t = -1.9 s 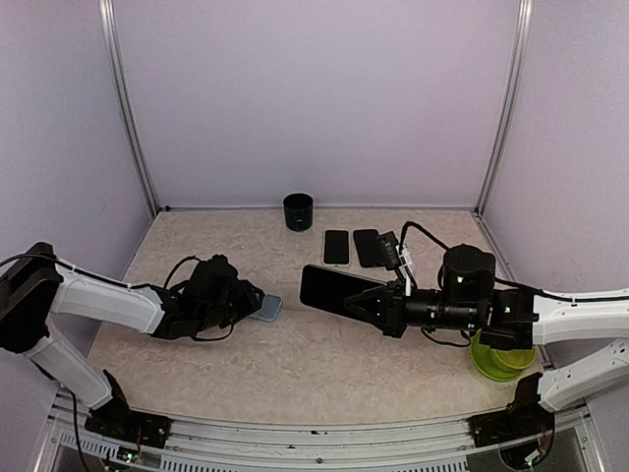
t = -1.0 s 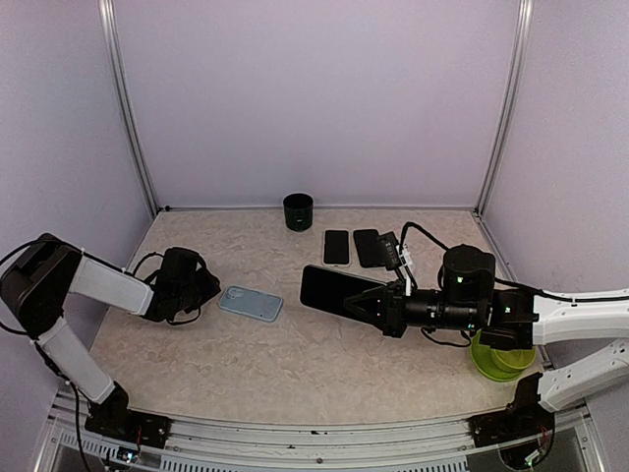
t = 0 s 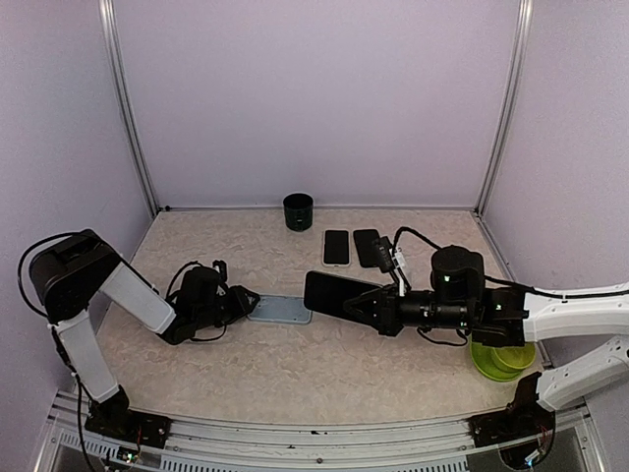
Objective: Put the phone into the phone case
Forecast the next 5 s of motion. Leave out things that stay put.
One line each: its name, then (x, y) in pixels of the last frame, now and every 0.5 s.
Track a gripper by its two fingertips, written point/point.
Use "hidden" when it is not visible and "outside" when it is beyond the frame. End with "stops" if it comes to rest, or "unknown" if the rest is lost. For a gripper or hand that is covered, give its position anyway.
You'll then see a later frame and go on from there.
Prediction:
black smartphone: (346, 298) (354, 295) (354, 291) (354, 288) (351, 289) (348, 289) (343, 292) (339, 294) (333, 300) (329, 302) (327, 304)
light blue phone case: (279, 309) (302, 311) (316, 312) (329, 314) stops
robot's left gripper: (248, 304)/(258, 298) (273, 306)/(280, 303) (296, 308)/(303, 306) (293, 310)/(301, 307) (288, 314)/(296, 310) (288, 315)/(296, 311) (287, 316)/(295, 311) (288, 314)/(296, 310) (293, 311)/(300, 307) stops
robot's right gripper: (346, 304)/(348, 304) (355, 300)/(357, 299) (363, 299)/(365, 299) (352, 292)/(354, 293) (352, 287)/(354, 288) (347, 293)/(349, 294) (341, 294)/(343, 295) (338, 299)/(340, 300) (334, 303)/(336, 304) (330, 306)/(332, 307) (328, 307)/(329, 308)

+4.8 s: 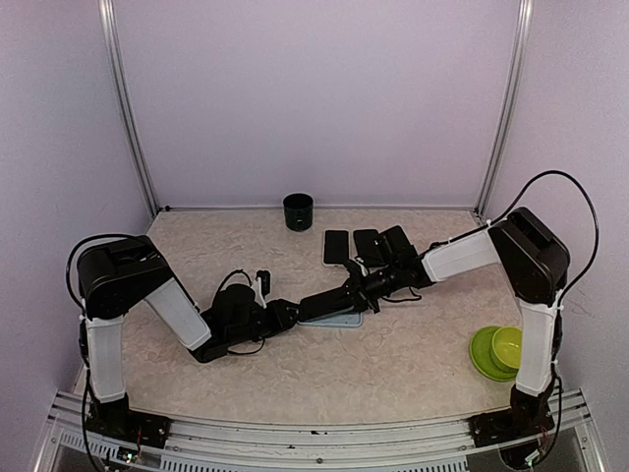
black smartphone: (328, 303) (326, 305) (323, 305) (319, 300) (315, 301) (314, 302) (314, 306) (308, 308) (307, 314) (303, 316) (301, 317)
light blue phone case: (329, 314) (327, 314) (322, 316) (312, 316) (308, 317) (310, 319) (305, 323) stops
robot's left gripper: (296, 314)/(304, 310) (293, 315)/(301, 311) (280, 309)/(288, 304) (275, 303)/(283, 298) (279, 305)/(288, 300) (279, 308)/(288, 302) (259, 315)/(272, 308) (259, 322)/(271, 315) (265, 326)/(277, 319) stops
robot's right gripper: (328, 306)/(329, 308) (327, 307)/(328, 308) (327, 308)/(328, 310) (323, 297)/(324, 299) (317, 304)/(318, 305) (317, 306)/(318, 307) (319, 310)/(320, 311) (311, 310)/(312, 311) (312, 317)/(313, 318) (308, 319)/(309, 320) (303, 320)/(304, 321)

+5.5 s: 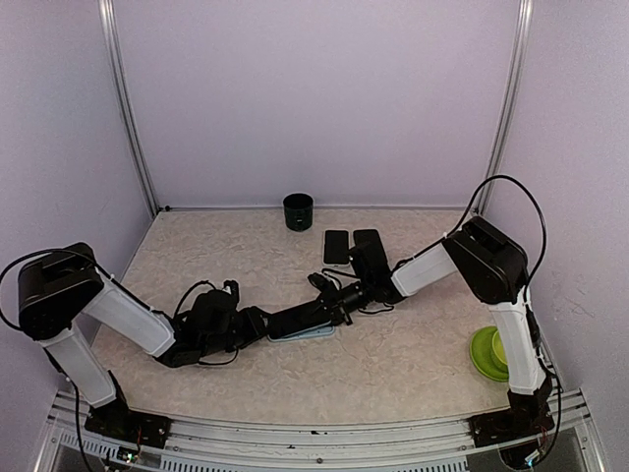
light blue phone case: (301, 325) (300, 330) (299, 330) (301, 331) (301, 329) (302, 326) (302, 324) (303, 324) (301, 320) (296, 313) (296, 310)
robot's left gripper: (261, 326)/(274, 318) (265, 327)/(278, 320) (269, 327)/(281, 320) (276, 331)/(285, 324) (279, 327)/(286, 321) (283, 323)/(287, 319) (284, 320)/(287, 316) (286, 319)/(289, 316) (285, 314)/(287, 312) (278, 308)/(280, 306) (276, 305)/(277, 304)
robot's right gripper: (302, 322)/(303, 324) (302, 329)/(303, 330) (301, 326)/(302, 327) (304, 329)/(305, 330) (304, 326)/(305, 327) (307, 324)/(307, 325) (307, 322)/(307, 325) (307, 320)/(308, 326) (309, 316)/(309, 322) (321, 312)/(322, 318) (336, 307)/(338, 311)

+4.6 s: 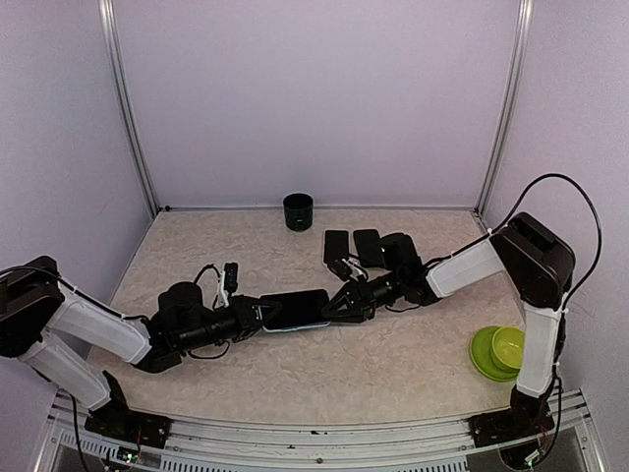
black smartphone: (295, 309) (297, 308) (300, 311) (305, 312) (307, 314) (303, 316) (298, 319) (292, 320) (289, 315) stops
light blue phone case: (295, 312) (297, 311) (300, 314) (305, 314) (307, 315) (303, 317) (298, 320) (292, 320) (289, 315) stops
robot's right gripper: (324, 313)/(325, 318) (338, 307)/(339, 312) (345, 315)/(345, 319) (350, 309)/(343, 312) (344, 308)/(339, 310) (336, 311)/(335, 312) (337, 309)/(337, 309) (339, 314)/(339, 316) (331, 318)/(332, 319) (320, 328)/(320, 328) (323, 326)/(323, 326)

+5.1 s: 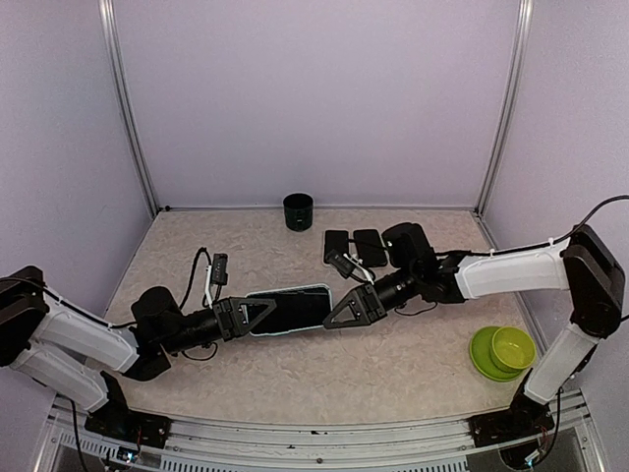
black smartphone: (289, 310) (291, 318) (292, 320) (293, 324) (297, 328) (304, 332) (309, 334) (309, 335) (309, 335) (309, 334) (339, 303)
light blue phone case: (289, 310) (291, 318) (292, 320) (293, 324) (297, 329) (304, 333) (309, 335) (309, 336) (309, 336) (309, 335) (339, 304)
robot's left gripper: (274, 303)/(274, 303) (276, 310)/(277, 310) (277, 312)/(278, 312) (278, 316)/(279, 316) (284, 317)/(285, 317) (293, 322)/(294, 322) (301, 326)/(302, 325) (301, 327)/(302, 327) (301, 327)/(302, 327) (300, 325)/(304, 324) (273, 308)/(279, 306)
robot's right gripper: (325, 324)/(326, 323) (333, 306)/(336, 305) (329, 303)/(330, 303) (346, 307)/(346, 307) (347, 304)/(355, 281) (315, 347)/(327, 302) (302, 356)/(312, 309) (297, 361)/(307, 313) (297, 359)/(307, 318) (298, 358)/(307, 320) (319, 333)/(333, 298)

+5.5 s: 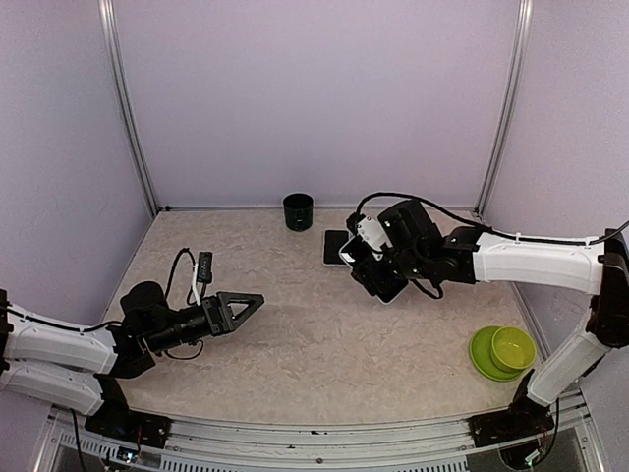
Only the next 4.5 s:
black smartphone: (374, 269) (402, 249) (409, 247) (405, 249) (404, 248) stops
light blue phone case: (374, 270) (402, 250) (409, 248) (405, 250) (404, 249) stops
robot's left gripper: (254, 301)/(262, 298) (252, 305)/(260, 302) (251, 305)/(259, 302) (249, 303)/(256, 300) (248, 306)/(256, 303) (246, 306)/(255, 302) (246, 306)/(254, 302) (248, 309)/(257, 305) (243, 301)/(254, 298) (222, 280)/(239, 278)
robot's right gripper: (354, 275)/(379, 253) (389, 245)/(416, 236) (394, 240)/(419, 235) (389, 242)/(414, 240) (390, 243)/(414, 242) (391, 242)/(414, 241) (390, 240)/(417, 239) (388, 242)/(416, 243) (407, 226)/(440, 228) (426, 250)/(460, 247)

